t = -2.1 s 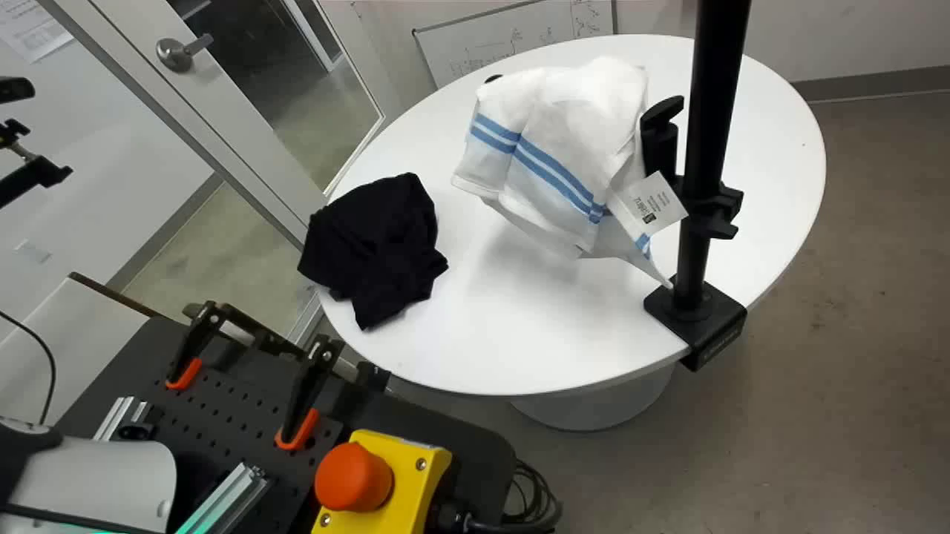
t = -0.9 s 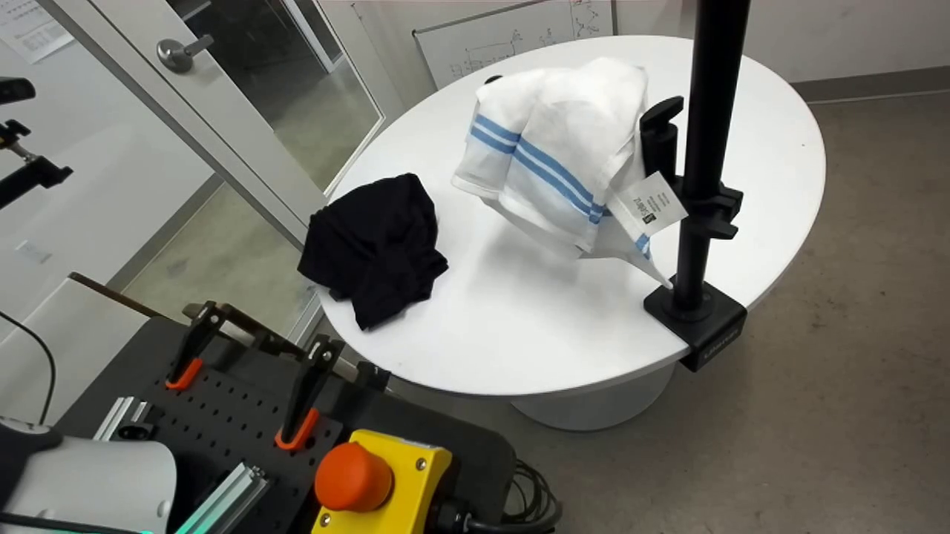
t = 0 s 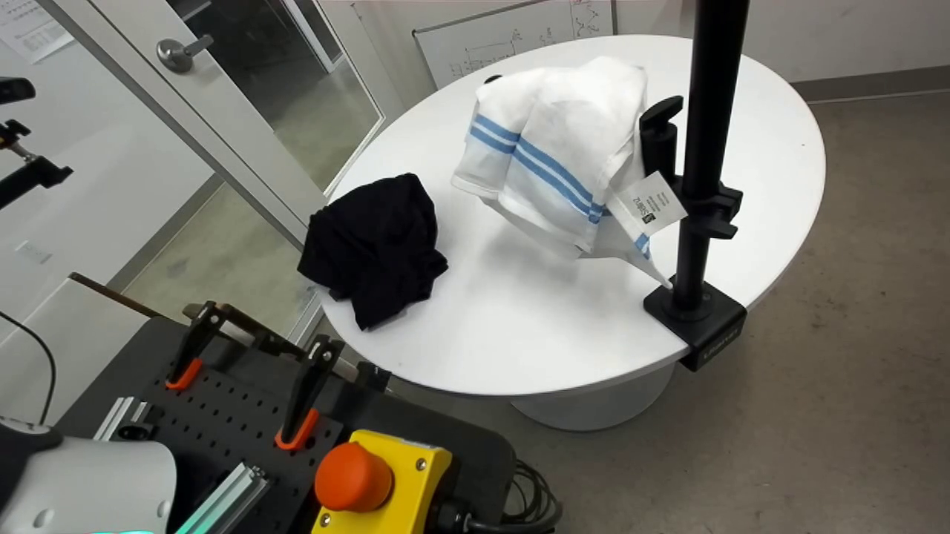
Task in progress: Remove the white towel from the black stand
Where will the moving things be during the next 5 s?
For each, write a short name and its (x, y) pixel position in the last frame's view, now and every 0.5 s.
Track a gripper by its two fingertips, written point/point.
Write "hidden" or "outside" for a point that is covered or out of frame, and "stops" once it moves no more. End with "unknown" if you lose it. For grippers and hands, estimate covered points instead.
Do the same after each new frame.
gripper: outside outside (513, 8)/outside (530, 87)/(554, 25) (536, 116)/(559, 59) (542, 116)/(556, 81) (543, 114)/(554, 93) (543, 113)/(554, 93) (526, 74)/(538, 52) outside (484, 9)/outside

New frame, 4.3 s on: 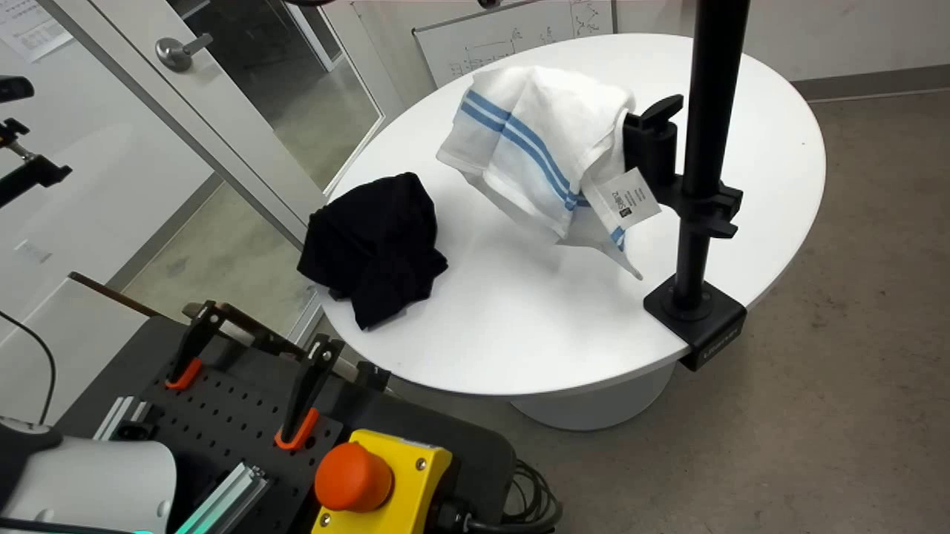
white towel with blue stripes: (549, 154) (549, 154) (549, 154) (549, 154) (549, 156) (549, 154) (537, 136) (500, 59) (444, 0) (403, 7) (399, 37)
gripper: (498, 7)/outside outside (480, 44)/outside (497, 101)/(531, 44) (514, 114)/(534, 81) (528, 91)/(529, 88) (527, 72)/(528, 70) outside outside outside outside

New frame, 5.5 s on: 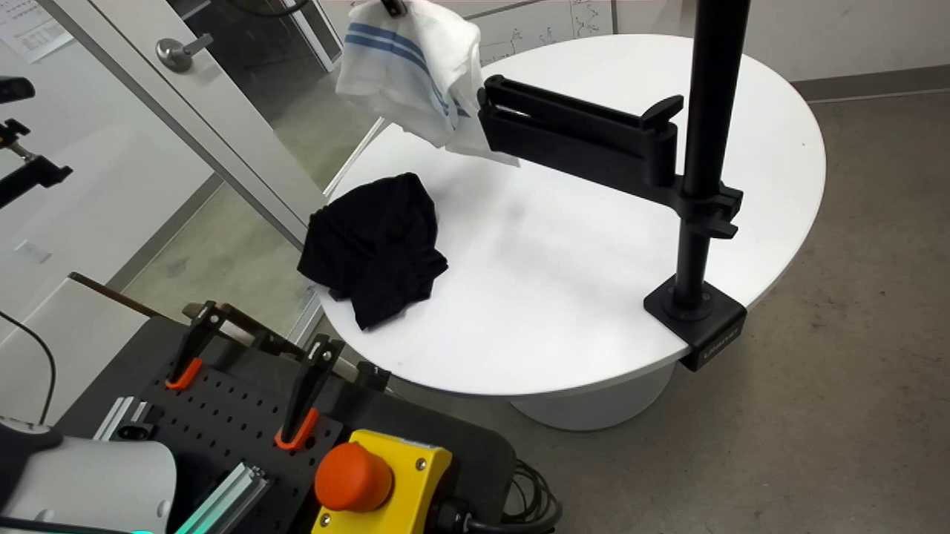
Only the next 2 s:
white towel with blue stripes: (419, 77) (441, 116) (449, 143) (456, 168) (462, 187)
gripper: (400, 13)/(400, 11) (421, 59)/(421, 58) (430, 91)/(430, 80) (427, 95)/(428, 65) (412, 62)/(412, 25)

